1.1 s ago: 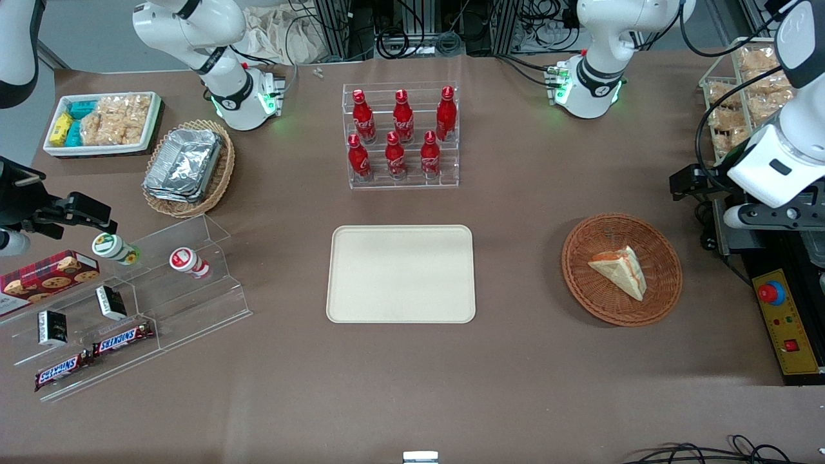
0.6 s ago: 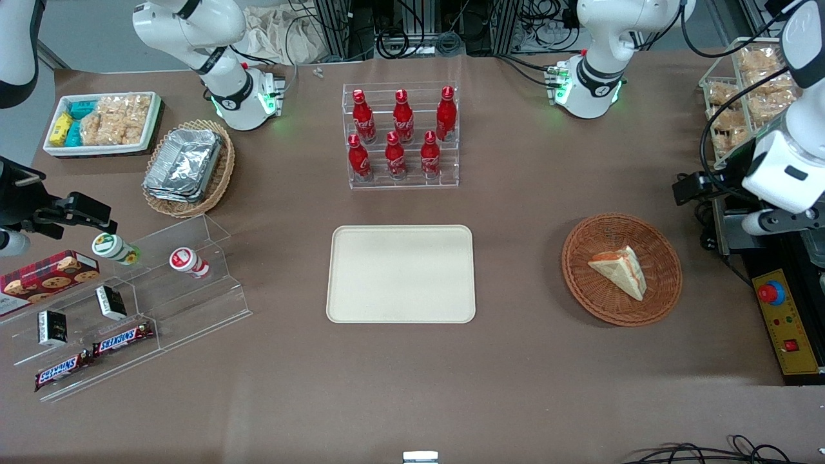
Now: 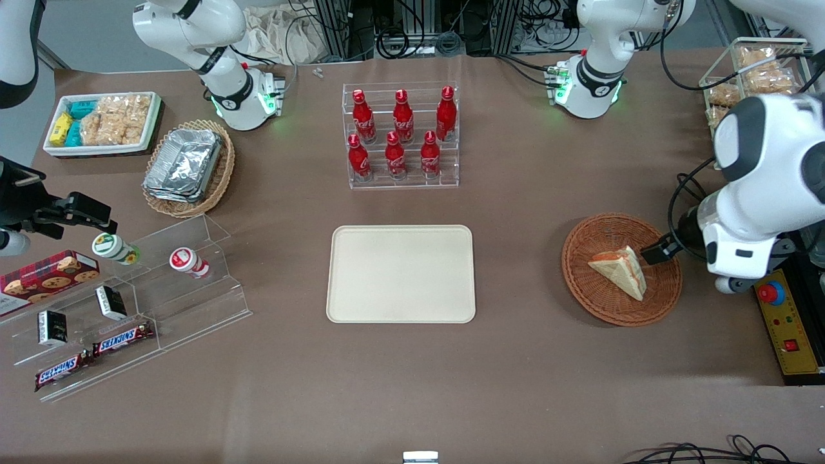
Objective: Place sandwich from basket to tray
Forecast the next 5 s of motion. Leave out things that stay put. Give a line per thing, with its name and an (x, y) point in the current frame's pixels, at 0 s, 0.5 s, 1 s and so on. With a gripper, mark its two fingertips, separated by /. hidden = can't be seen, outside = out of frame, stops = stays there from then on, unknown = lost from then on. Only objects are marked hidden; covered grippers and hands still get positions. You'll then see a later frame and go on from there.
triangular sandwich: (621, 271) (621, 271) (621, 271) (631, 261) (634, 248) (579, 251) (502, 258) (469, 263) (462, 267) stops
gripper: (650, 260)/(683, 234) (631, 272)/(654, 246) (618, 274)/(637, 250) (627, 275)/(633, 266) (640, 237)/(647, 233) (570, 243)/(579, 242) (496, 244)/(504, 243) (459, 251)/(467, 251) (457, 261)/(467, 261) (458, 258)/(493, 255) (492, 253)/(535, 248)

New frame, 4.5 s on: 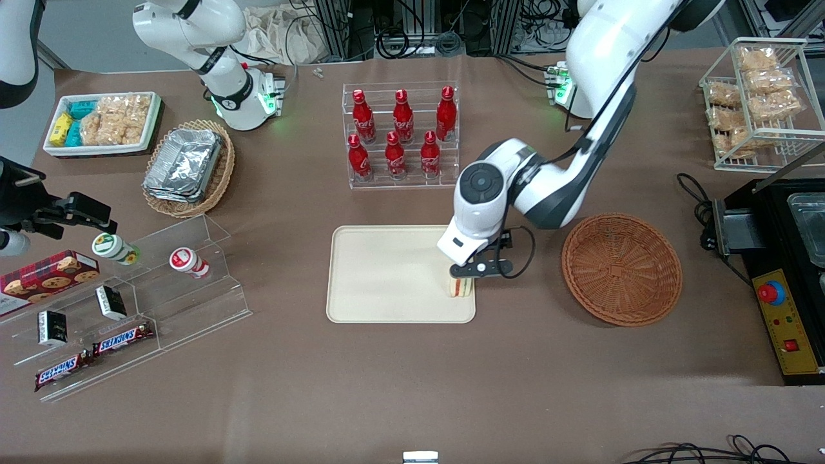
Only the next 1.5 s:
gripper: (459, 257)/(495, 254) (496, 252)/(539, 246) (565, 245)/(612, 240) (615, 214)/(665, 211)

